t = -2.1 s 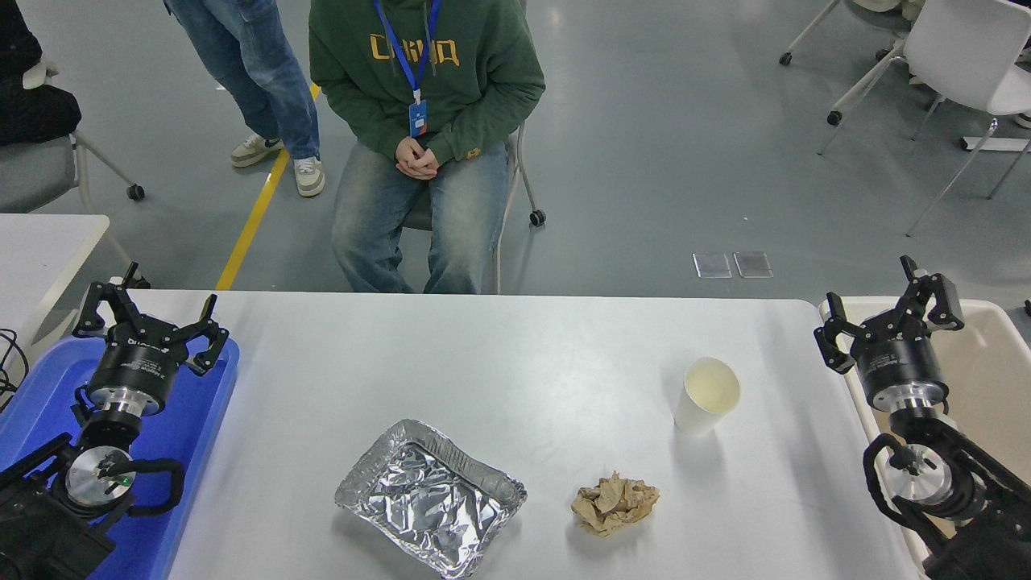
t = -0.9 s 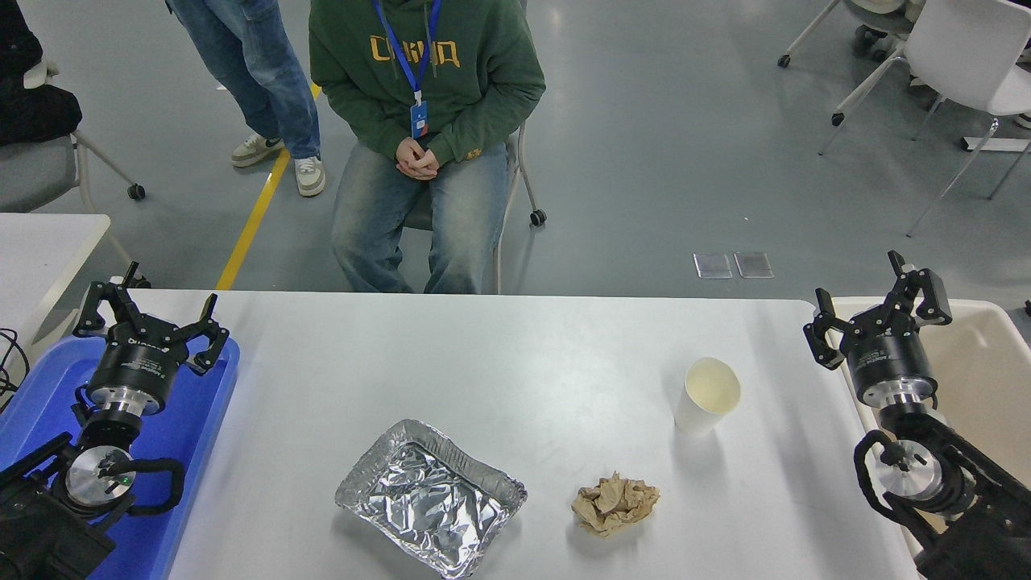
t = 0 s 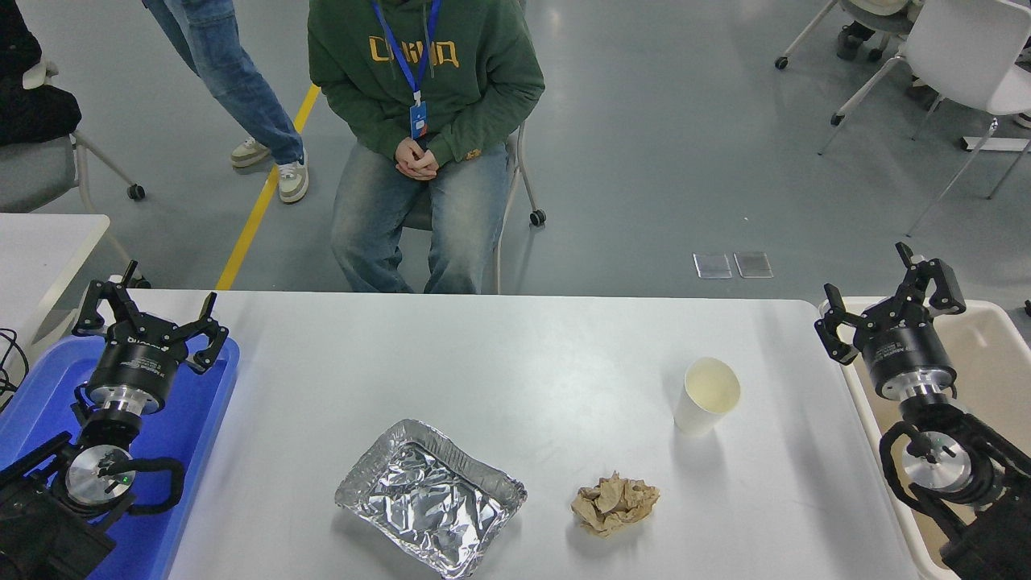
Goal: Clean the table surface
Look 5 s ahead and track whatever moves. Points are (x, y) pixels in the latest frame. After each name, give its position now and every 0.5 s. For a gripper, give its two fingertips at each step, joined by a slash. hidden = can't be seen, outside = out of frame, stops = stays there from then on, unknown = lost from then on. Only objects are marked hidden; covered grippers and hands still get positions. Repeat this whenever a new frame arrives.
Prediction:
robot's right gripper: (903, 241)/(835, 278) (893, 246)/(828, 286) (897, 248)/(834, 289) (879, 238)/(826, 287) (852, 231)/(829, 287) (776, 272)/(793, 315) (733, 316)/(775, 332) (730, 371)/(780, 367) (700, 379)/(750, 369) (695, 380)/(745, 368) (701, 385)/(727, 377)

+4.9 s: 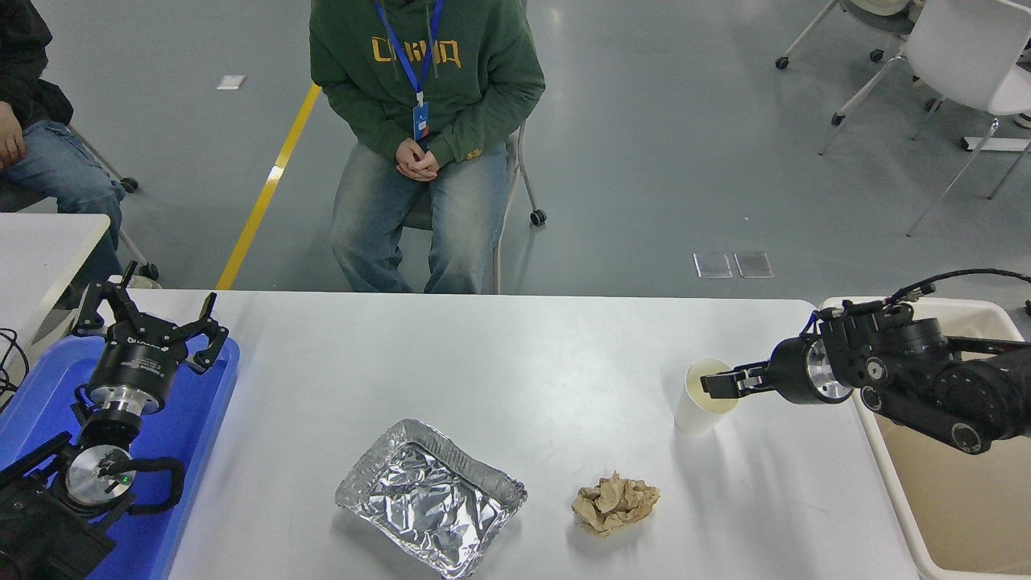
white paper cup: (707, 396) (707, 396) (709, 396) (714, 369) (741, 342) (787, 314) (852, 303) (961, 322) (997, 370) (994, 395) (986, 395)
robot's right gripper: (701, 383)/(728, 375) (715, 381)/(715, 381) (716, 380)/(716, 380) (716, 352)/(716, 352) (752, 330)/(752, 330) (800, 299)/(800, 299) (875, 286)/(875, 286) (996, 311)/(996, 311) (1029, 363)/(1029, 363) (1023, 388)/(1023, 388) (1013, 391)/(1013, 391)

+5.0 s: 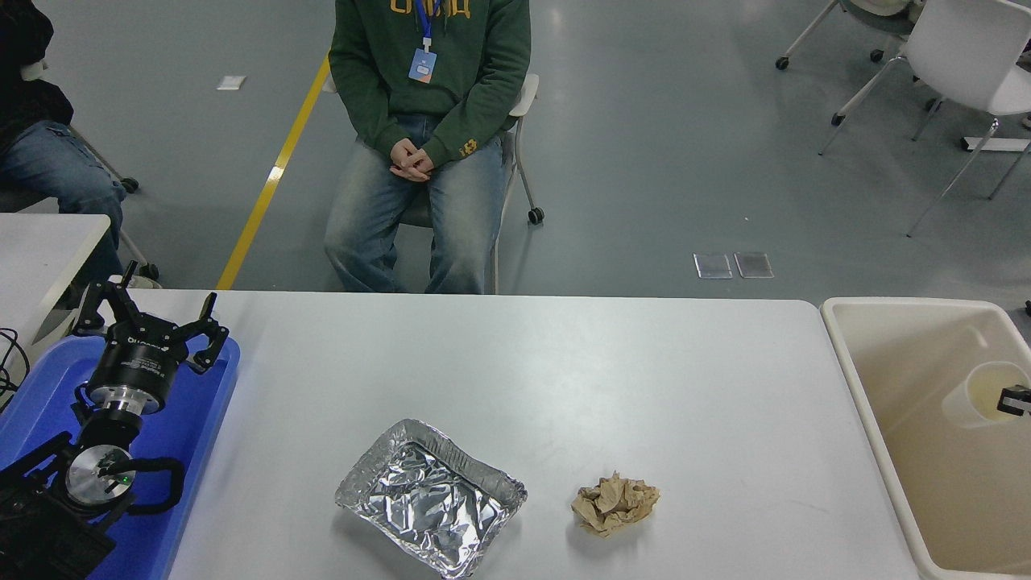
robot's right gripper: (1013, 391)/(1013, 391) (989, 385)/outside (994, 382)/outside (1001, 367)/outside (959, 297)/(990, 344) (939, 234)/(903, 287) (893, 248)/(831, 289) (874, 257)/(811, 294) (794, 232)/(747, 280) (666, 244)/(655, 300) (575, 279)/(588, 331)

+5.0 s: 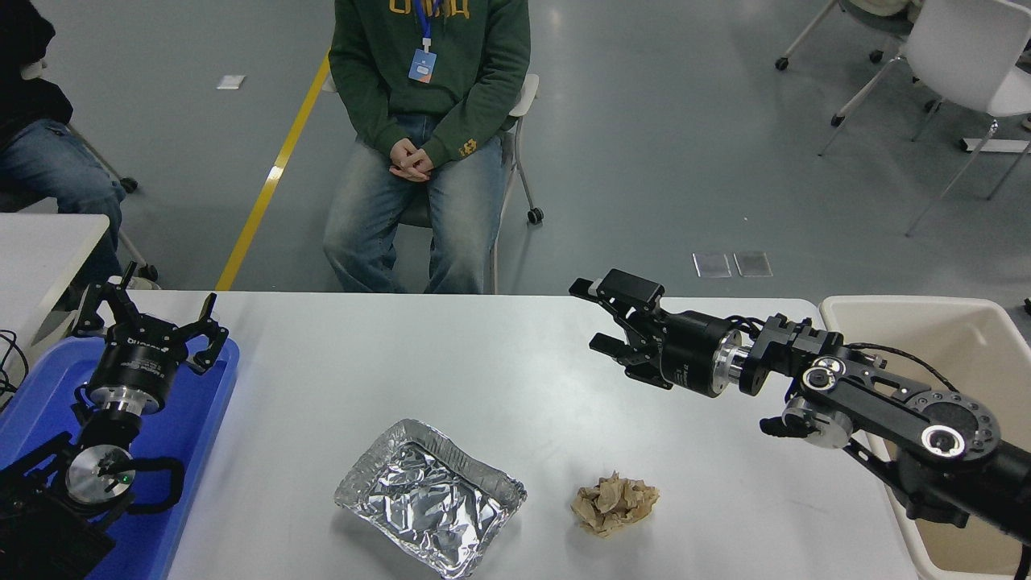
aluminium foil tray: (430, 496) (430, 496) (430, 496) (430, 496) (430, 496) (430, 496) (428, 498) (427, 501) (422, 484) (406, 456) (384, 434)
robot's right gripper: (573, 280)/(587, 331) (513, 349)/(556, 365) (487, 474)/(534, 444) (449, 464)/(499, 430) (466, 480)/(511, 441) (458, 500)/(501, 461) (465, 513)/(506, 474) (485, 512)/(501, 495) (495, 499)/(495, 499) (474, 474)/(474, 474) (460, 449)/(460, 449)

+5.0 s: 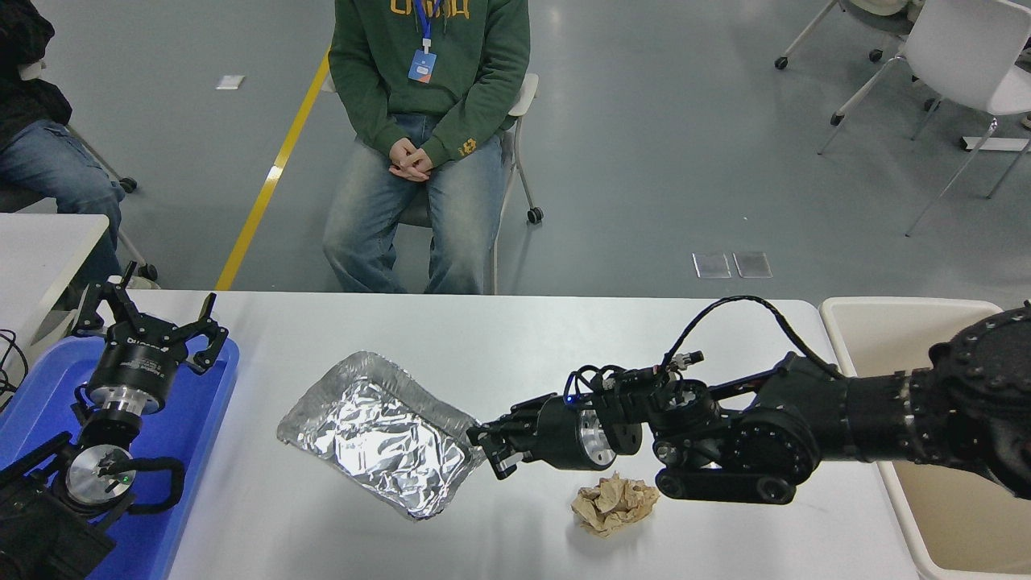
aluminium foil tray: (383, 433) (426, 388) (493, 303) (648, 250) (820, 247) (959, 268) (988, 313) (1000, 373) (986, 391) (976, 408) (984, 414)
robot's right gripper: (461, 448)/(461, 448) (508, 402)/(508, 402) (571, 328)/(571, 328) (698, 282)/(698, 282) (896, 283)/(896, 283) (1029, 326)/(1029, 326) outside outside outside outside outside

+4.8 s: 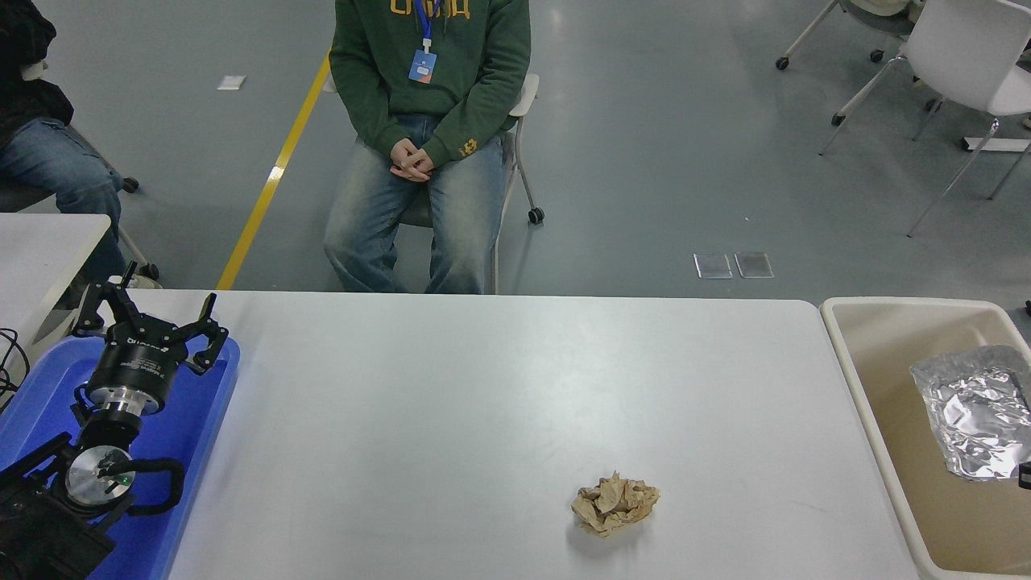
aluminium foil tray: (984, 412) (983, 420) (959, 564) (959, 564) (959, 564) (959, 564) (959, 564) (959, 564) hidden hidden hidden
robot's right gripper: outside (1020, 464)/outside (1019, 466)/outside (1027, 451)/outside (1021, 393)/outside (966, 314)/(990, 369) (894, 268)/(872, 323) (846, 263)/(802, 313) (835, 255)/(786, 300) (857, 239)/(801, 280) (860, 226)/(802, 268)

